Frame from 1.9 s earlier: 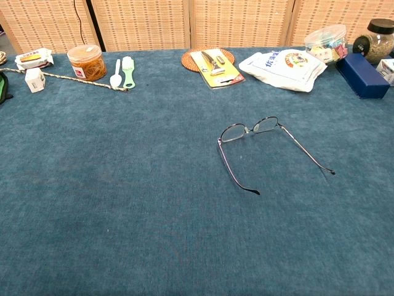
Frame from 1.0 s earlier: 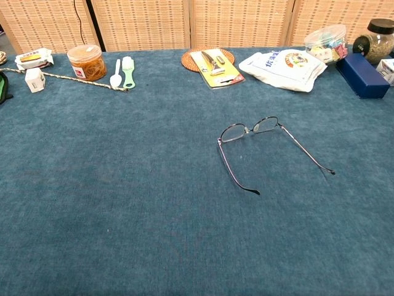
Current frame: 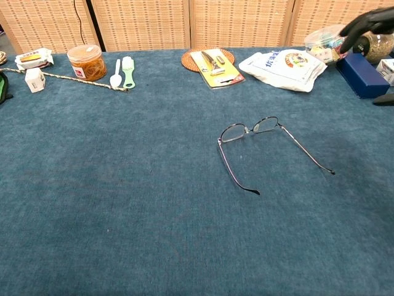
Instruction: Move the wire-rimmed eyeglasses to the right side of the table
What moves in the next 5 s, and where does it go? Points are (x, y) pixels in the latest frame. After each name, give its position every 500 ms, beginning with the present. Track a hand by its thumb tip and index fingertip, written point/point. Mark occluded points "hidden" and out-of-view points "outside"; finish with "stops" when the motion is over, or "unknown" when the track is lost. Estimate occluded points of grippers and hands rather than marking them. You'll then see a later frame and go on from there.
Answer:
wire-rimmed eyeglasses: (266, 147) (266, 147) (266, 147) (266, 147) (266, 145) (266, 144) (266, 144) (266, 144) (275, 146) (287, 152) (292, 161)
five-fingered robot hand: (374, 102)/(341, 52) (306, 125)/(281, 88) (300, 149)/(279, 121) (300, 155)/(280, 128) (299, 146)/(277, 116) (297, 133)/(271, 100) (278, 144)/(250, 113) (263, 156)/(236, 128) (278, 158)/(251, 131) (294, 160)/(266, 133) (292, 170)/(260, 142)

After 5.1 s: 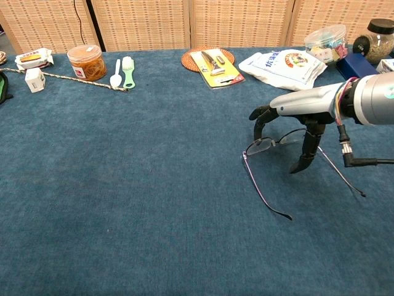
wire-rimmed eyeglasses: (292, 163) (318, 171) (328, 176) (337, 182) (337, 182) (337, 182) (337, 182) (337, 182) (340, 180) (345, 176) (352, 172)
five-fingered robot hand: (291, 172)/(258, 144) (320, 174)/(287, 149) (323, 182)/(288, 155) (341, 194)/(301, 166) (321, 191)/(281, 147) (311, 195)/(274, 141) (310, 200)/(276, 143) (303, 208)/(270, 147) (313, 207)/(282, 147) (323, 209)/(291, 148) (331, 204)/(304, 156)

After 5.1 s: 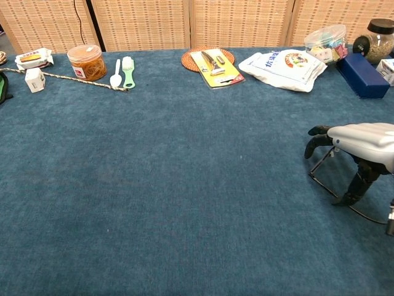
wire-rimmed eyeglasses: (353, 171) (361, 166) (366, 160) (368, 158) (369, 156) (374, 154) (377, 151) (372, 148) (365, 150) (364, 152) (361, 152)
five-fingered robot hand: (332, 203)/(307, 158) (343, 200)/(321, 160) (344, 189)/(329, 162) (347, 187)/(332, 162) (348, 185)/(328, 152) (357, 183)/(338, 148) (362, 179)/(347, 154) (352, 169)/(346, 156) (346, 164)/(334, 147) (346, 158)/(325, 134) (335, 155)/(314, 129)

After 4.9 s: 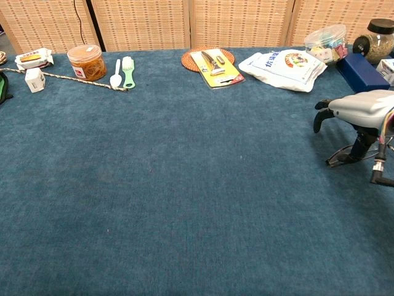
wire-rimmed eyeglasses: (363, 153) (353, 147) (352, 146) (352, 146) (352, 146) (352, 146) (352, 146) (352, 150) (350, 152) (344, 149) (340, 151)
five-fingered robot hand: (337, 158)/(316, 132) (325, 141)/(308, 117) (335, 139)/(313, 113) (375, 157)/(343, 117) (393, 166)/(364, 123) (393, 176)/(370, 135) (393, 175)/(363, 139) (386, 174)/(357, 142) (378, 173)/(358, 147) (362, 161)/(354, 141) (356, 160)/(353, 139)

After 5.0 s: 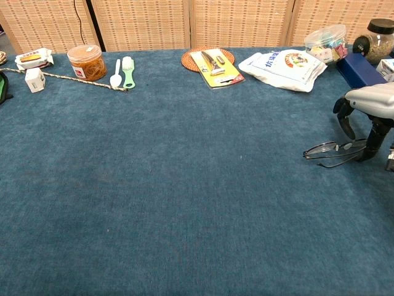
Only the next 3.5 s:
wire-rimmed eyeglasses: (340, 151) (337, 150) (337, 150) (338, 150) (340, 151) (349, 160) (354, 165) (355, 166)
five-fingered robot hand: (356, 160)/(353, 139) (359, 150)/(355, 129) (349, 136)/(340, 112) (326, 136)/(318, 112) (328, 143)/(320, 119) (340, 150)/(332, 126) (359, 139)/(343, 102) outside

